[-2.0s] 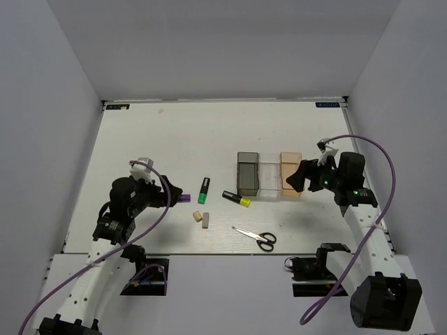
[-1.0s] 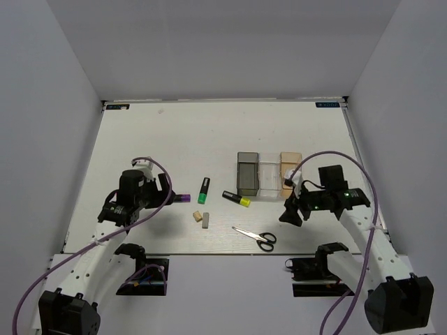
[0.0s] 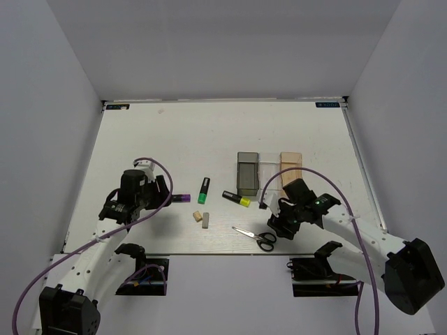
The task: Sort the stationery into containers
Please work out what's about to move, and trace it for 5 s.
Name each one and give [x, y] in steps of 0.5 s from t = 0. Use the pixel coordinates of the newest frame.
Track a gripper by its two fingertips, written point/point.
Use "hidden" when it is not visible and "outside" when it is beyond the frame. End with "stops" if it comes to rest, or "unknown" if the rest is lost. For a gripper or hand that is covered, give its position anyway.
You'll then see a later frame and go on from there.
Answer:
purple highlighter: [176, 198] [176, 198] [176, 198] [177, 198] [192, 179] [252, 148] [253, 166] [243, 177] [246, 178] stops
green highlighter: [204, 191] [204, 191] [204, 191] [204, 191] [204, 191] [204, 191] [204, 191] [204, 191] [204, 191] [203, 189] [213, 176]
robot's left gripper: [160, 198]/[172, 197] [174, 183]/[189, 188] [173, 194]/[182, 205] [176, 197]/[179, 201] [191, 177]/[196, 181] [251, 148]/[257, 150] [252, 161]/[262, 163] [232, 160]/[238, 162] [195, 183]/[207, 186] [199, 189]/[205, 190] [201, 182]/[207, 183]
robot's right gripper: [278, 235]/[281, 222] [267, 217]/[275, 200] [269, 212]/[279, 193] [270, 212]/[279, 193] [281, 193]/[281, 193] [294, 181]/[295, 180] [291, 184]/[302, 177] [285, 189]/[288, 187] [270, 212]/[276, 197] [271, 211]/[277, 195] [271, 211]/[279, 193]

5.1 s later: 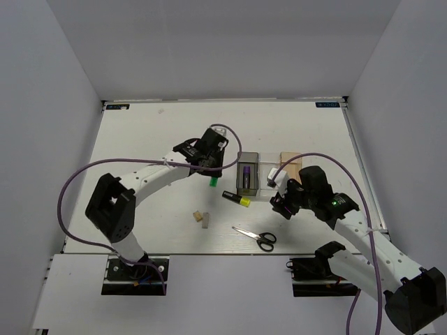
green highlighter: [216, 173] [245, 169] [251, 175] stops
yellow highlighter: [236, 198] [236, 198] [236, 198] [236, 198] [236, 198] [236, 198] [237, 201] [235, 207] [236, 196] [262, 149] hidden
robot's left gripper: [213, 173]/[219, 174] [244, 168]/[250, 169] [248, 166]/[254, 166] [226, 185]/[229, 192] [228, 182]/[231, 201] [233, 186]/[234, 204] [234, 195]/[234, 205] [231, 205]/[231, 211] [232, 193]/[234, 200] [253, 151]/[259, 153] [241, 169]/[247, 169]
robot's right gripper: [273, 208]/[279, 195] [281, 195]/[281, 195] [278, 199]/[284, 190] [279, 199]/[285, 191] [279, 200]/[284, 192] [279, 201]/[285, 193] [279, 201]/[285, 193] [279, 200]/[285, 191] [279, 199]/[285, 191] [282, 197]/[288, 189] [284, 195]/[291, 188]

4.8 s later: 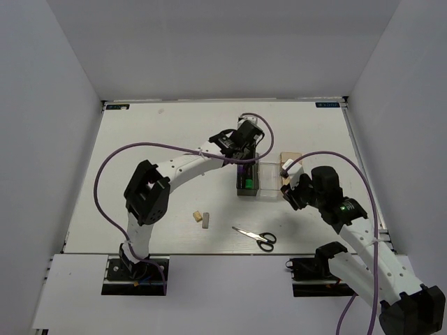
grey eraser: [205, 221] [205, 221] [205, 221] [205, 221] hidden hidden hidden hidden hidden hidden [265, 179]
robot's left gripper: [245, 160]/[251, 160] [242, 170]/[250, 170] [242, 170]/[242, 170] [151, 205]/[174, 202] [131, 210]/[153, 203] [131, 211]/[153, 204] [131, 211]/[154, 204] [139, 210]/[159, 206] [166, 216]/[171, 216] [173, 215]/[191, 216] [186, 212]/[203, 210]
robot's right gripper: [284, 196]/[290, 188] [284, 196]/[293, 187] [281, 199]/[281, 199] [229, 215]/[232, 204] [201, 222]/[212, 213] [200, 219]/[208, 213] [208, 220]/[216, 214] [217, 217]/[218, 216] [256, 166]/[258, 165] [265, 174]/[279, 167] [267, 172]/[282, 165]

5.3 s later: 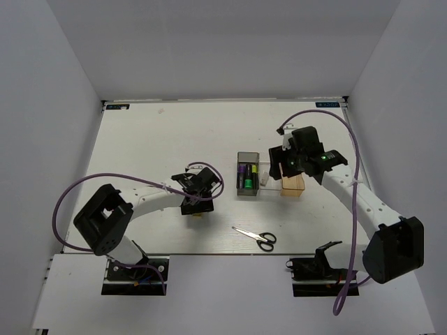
tan eraser: [198, 215] [199, 214] hidden [274, 179] stops
robot's left gripper: [192, 212]/[207, 210] [196, 214]/[203, 214] [242, 181]/[249, 182] [266, 174]/[277, 175] [266, 172]/[266, 172] [185, 197]/[201, 199] [231, 230]/[235, 234] [267, 223]/[271, 234] [272, 229]/[276, 239] [270, 226]/[275, 235] [270, 227]/[273, 236]
robot's right gripper: [270, 173]/[286, 168] [274, 170]/[290, 167] [289, 188]/[289, 188] [286, 202]/[297, 192] [282, 220]/[283, 214] [277, 241]/[276, 235] [292, 198]/[292, 198] [306, 188]/[308, 187] [310, 186]/[311, 186] stops

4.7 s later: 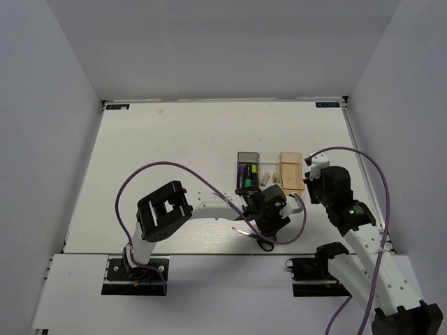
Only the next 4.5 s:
black-handled scissors: [256, 237] [256, 238] [257, 239] [249, 232] [260, 181] [278, 148] [289, 152] [292, 158] [294, 164] [291, 174]
robot's left gripper: [270, 226]/[275, 235] [269, 227]/[272, 236] [269, 232]/[269, 232] [255, 225]/[255, 225] [260, 161]/[260, 161] [274, 133]/[274, 133] [284, 139]/[284, 139] [287, 146]/[287, 146] [289, 151]/[291, 151] [270, 150]/[289, 152]
robot's right gripper: [310, 186]/[312, 186] [311, 186]/[313, 185] [311, 186]/[313, 185] [308, 186]/[319, 183] [310, 185]/[324, 181] [314, 185]/[327, 182] [315, 185]/[328, 182] stops

